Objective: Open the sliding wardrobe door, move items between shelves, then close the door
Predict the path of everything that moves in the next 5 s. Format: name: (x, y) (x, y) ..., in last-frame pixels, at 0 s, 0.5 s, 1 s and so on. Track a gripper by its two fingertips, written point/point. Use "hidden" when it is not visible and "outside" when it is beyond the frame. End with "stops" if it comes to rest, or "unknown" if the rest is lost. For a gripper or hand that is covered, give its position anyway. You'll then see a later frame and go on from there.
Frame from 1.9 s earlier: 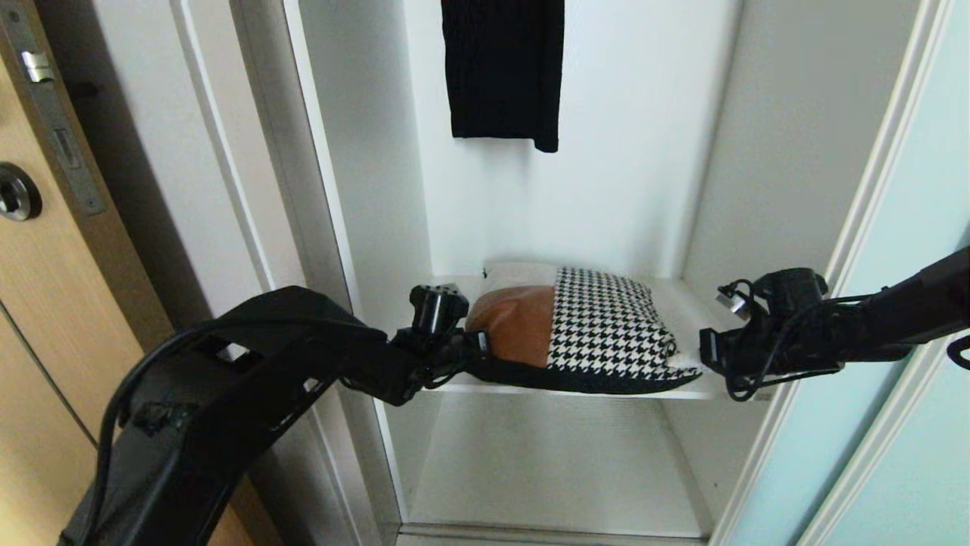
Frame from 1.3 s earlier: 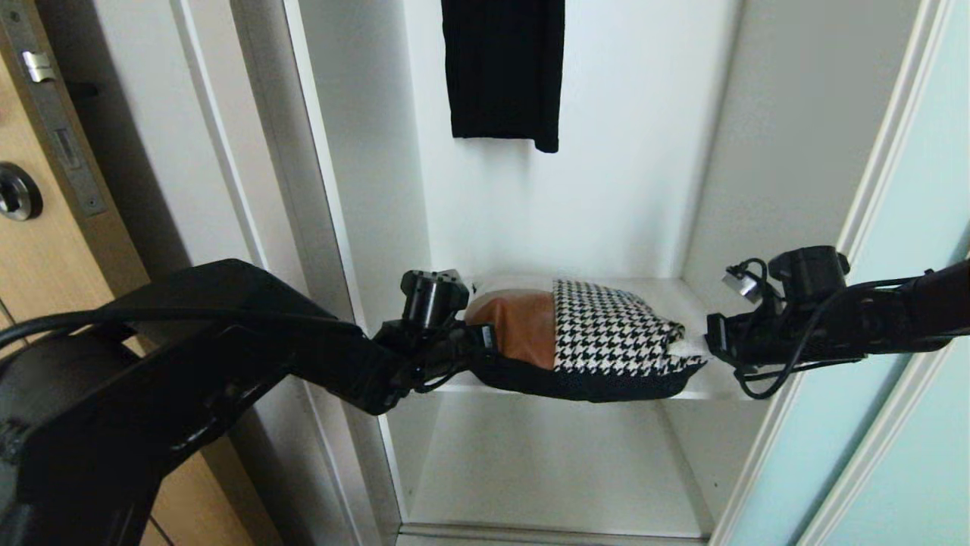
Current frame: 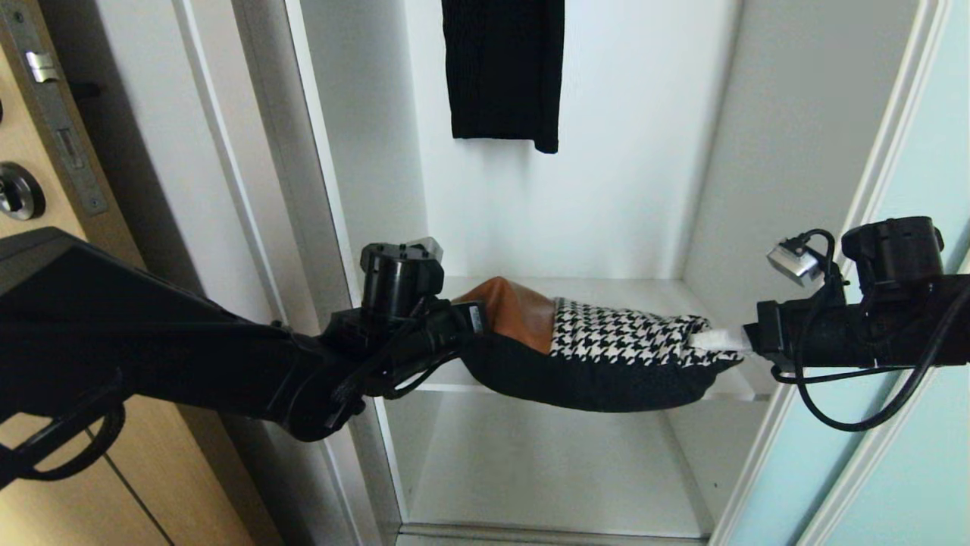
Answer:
houndstooth and brown patchwork pillow: (591, 350) (591, 351) (583, 374) (577, 394) (577, 395) (577, 389) (574, 395) (570, 397) (564, 396) stops
robot's left gripper: (470, 313)/(473, 313) (470, 310)/(473, 310) (469, 309)/(472, 308) (469, 309)/(472, 309) (467, 320)/(470, 319) (462, 320)/(464, 320) (461, 325)/(464, 324) (457, 335)/(460, 335) (454, 336)/(456, 336) stops
robot's right gripper: (695, 343)/(696, 344) (699, 345)/(700, 346) (701, 346)/(702, 347) (701, 345)/(702, 346) (700, 348)/(701, 349) (696, 351)/(697, 352) (695, 352)/(696, 353) (688, 355)/(689, 355) (675, 357)/(676, 358) stops

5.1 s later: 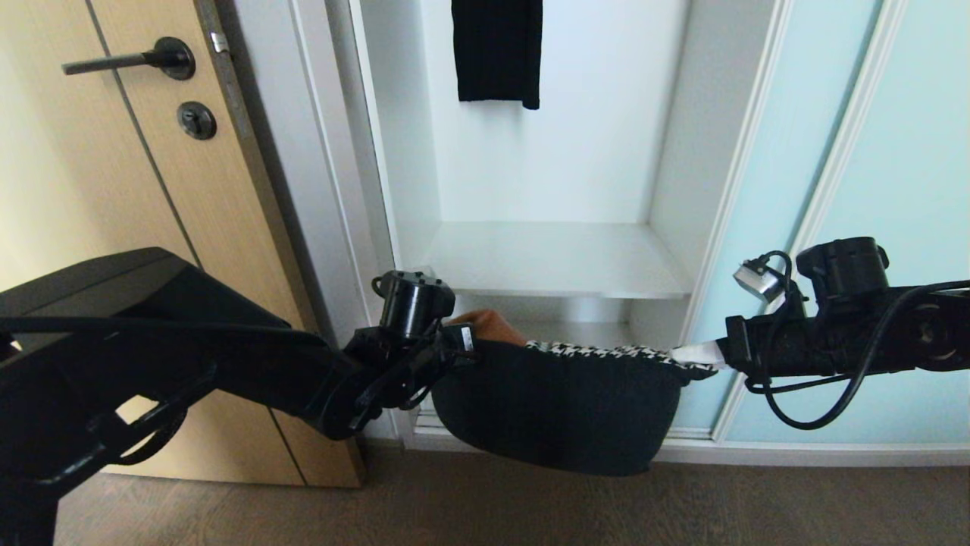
houndstooth and brown patchwork pillow: (558, 396) (558, 388) (559, 383) (562, 377) (565, 368) (567, 360) (569, 353) (570, 352) (570, 358) (568, 368) (569, 346)
robot's left gripper: (448, 334)/(450, 334) (446, 332)/(449, 332) (446, 335)/(448, 335) (446, 336)/(448, 335) (447, 331)/(450, 331) (447, 328)/(450, 328) (448, 319)/(451, 318) (448, 322)/(451, 321) (449, 324)/(452, 323) (452, 327)/(455, 327) (458, 312)/(461, 312)
robot's right gripper: (675, 358)/(676, 359) (676, 355)/(677, 355) (676, 351)/(677, 351) (676, 351)/(677, 352) (679, 350)/(680, 350) (680, 348)/(681, 348) (681, 347)/(682, 348) (680, 344)/(681, 345) (682, 342)/(683, 343) (682, 341)/(683, 341) (681, 320)/(682, 320)

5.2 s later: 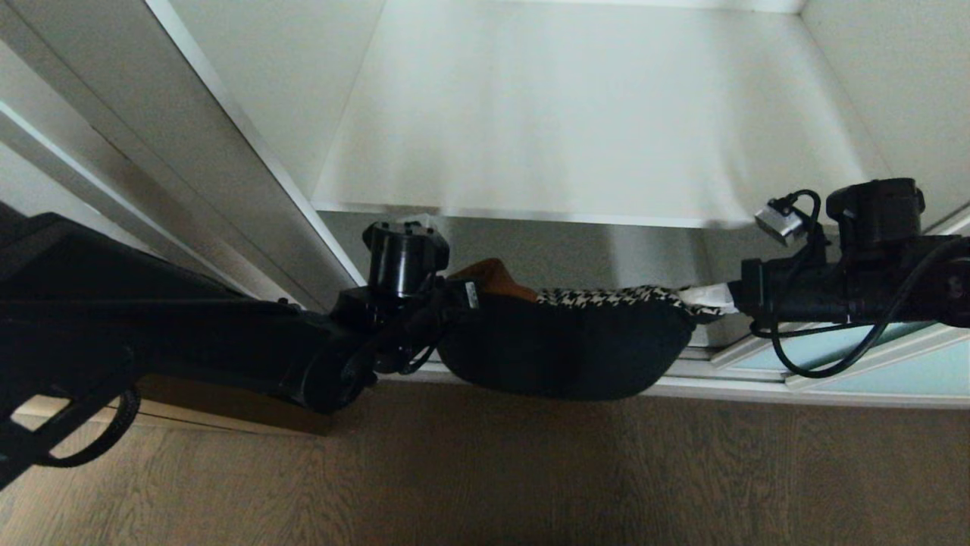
houndstooth and brown patchwork pillow: (570, 337) (573, 287) (573, 303) (574, 312) (572, 328) (565, 344) (556, 357) (543, 352) (528, 331) (529, 333) (537, 332)
robot's left gripper: (459, 291)/(461, 290) (455, 260)/(458, 260) (451, 333)/(453, 333) (450, 340)/(452, 340) (448, 344)/(451, 343) (447, 339)/(449, 339) (443, 333)/(445, 333) (445, 299)/(447, 299) (443, 267)/(444, 267) (435, 278)/(437, 278) (457, 259)/(459, 259)
robot's right gripper: (682, 301)/(683, 302) (686, 269)/(687, 269) (669, 315)/(670, 316) (674, 340)/(675, 340) (678, 340)/(679, 341) (692, 389)/(692, 389) (687, 379)/(687, 380) (694, 398)/(695, 399) (704, 414)/(705, 414) (694, 430)/(695, 430) (689, 430)/(690, 431)

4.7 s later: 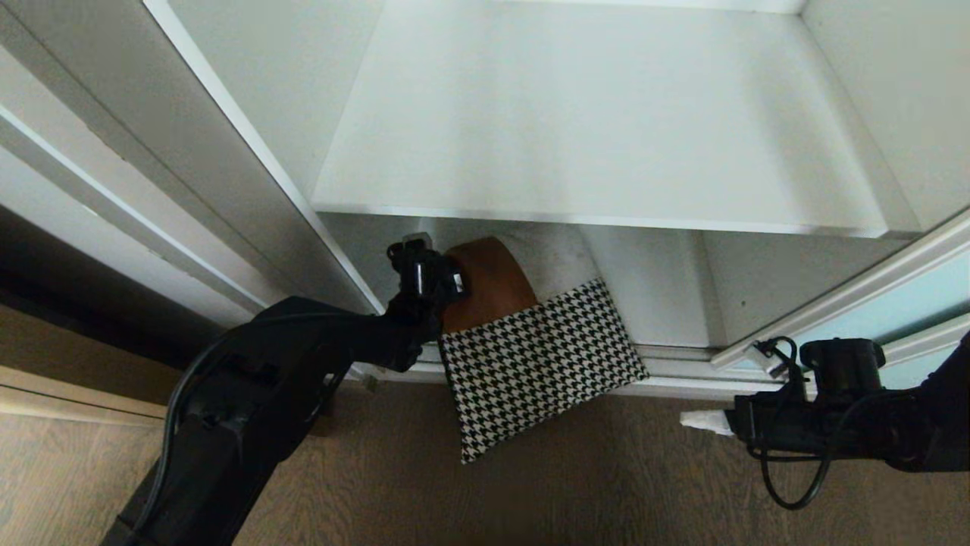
houndstooth and brown patchwork pillow: (529, 332) (545, 332) (556, 340) (552, 338) (556, 338) (552, 336) (547, 334) (547, 334) (545, 332) (541, 329) (537, 326)
robot's left gripper: (438, 272)/(440, 272) (466, 268)/(469, 268) (471, 283)/(473, 283) (460, 273)/(462, 273) (474, 276)/(476, 276) (470, 268)/(472, 268) (466, 266)/(468, 265) (469, 266)/(471, 266) (467, 260)/(470, 260) stops
robot's right gripper: (692, 429)/(692, 429) (688, 434)/(689, 434) (687, 436)/(688, 437) (686, 438)/(687, 438) (685, 438)/(686, 438) (677, 441)/(678, 441) (656, 446)/(657, 446) (634, 446)/(635, 445) (630, 419)/(631, 419) (618, 415)/(619, 415) (602, 411)/(603, 410)

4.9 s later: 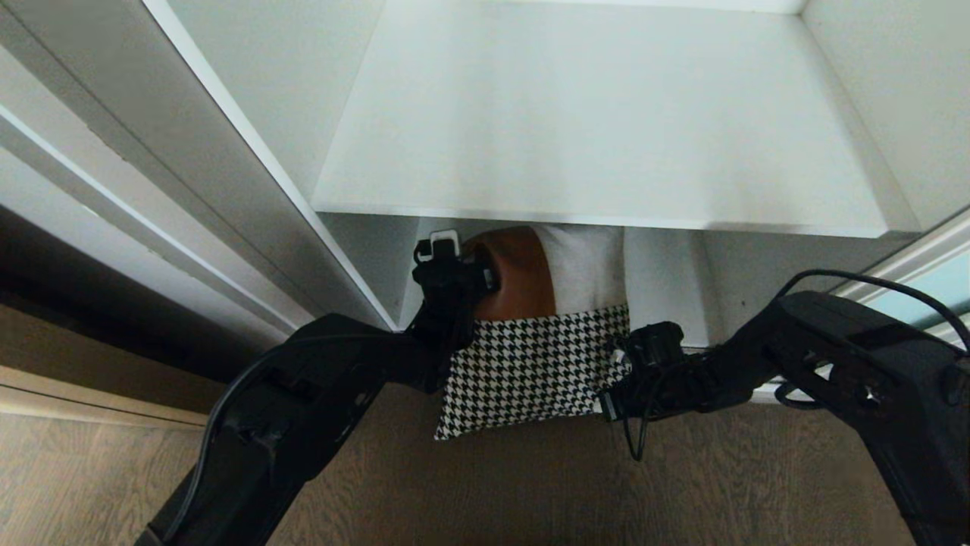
robot's left gripper: (464, 253)/(466, 253) (463, 254)/(465, 254) (454, 251)/(456, 251) (451, 253)/(453, 252) (448, 261)/(450, 260) (449, 265)/(452, 265) (449, 263)/(451, 263) (447, 260)/(450, 259) (447, 260)/(449, 259) (445, 267)/(446, 267) (446, 278)/(448, 277)
robot's right gripper: (604, 413)/(604, 413) (600, 407)/(601, 407) (595, 389)/(595, 389) (600, 357)/(600, 357) (617, 325)/(618, 325) (621, 374)/(621, 374) (618, 381)/(618, 381) (619, 380)/(620, 379) (622, 347)/(623, 347) (639, 315)/(640, 315) (644, 333)/(645, 332)

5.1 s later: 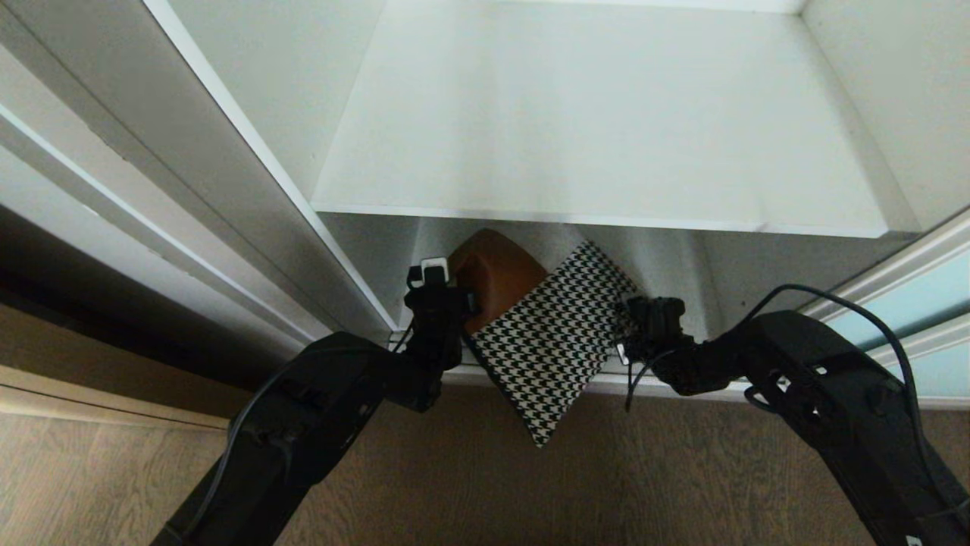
robot's left gripper: (446, 278)/(448, 277) (444, 277)/(446, 276) (439, 280)/(441, 279) (436, 278)/(438, 278) (433, 280)/(443, 279) (420, 276)/(456, 272) (435, 306)/(482, 309) (469, 351)/(491, 357) (474, 389)/(474, 390) (472, 369)/(473, 369) (482, 357)/(483, 357)
robot's right gripper: (641, 340)/(642, 339) (627, 353)/(628, 353) (623, 342)/(624, 342) (624, 340)/(624, 340) (624, 341)/(624, 341) (624, 341)/(625, 341) (623, 341)/(624, 341) (622, 343)/(623, 342) (622, 341)/(623, 341) (605, 372)/(606, 372) (593, 392)/(594, 392)

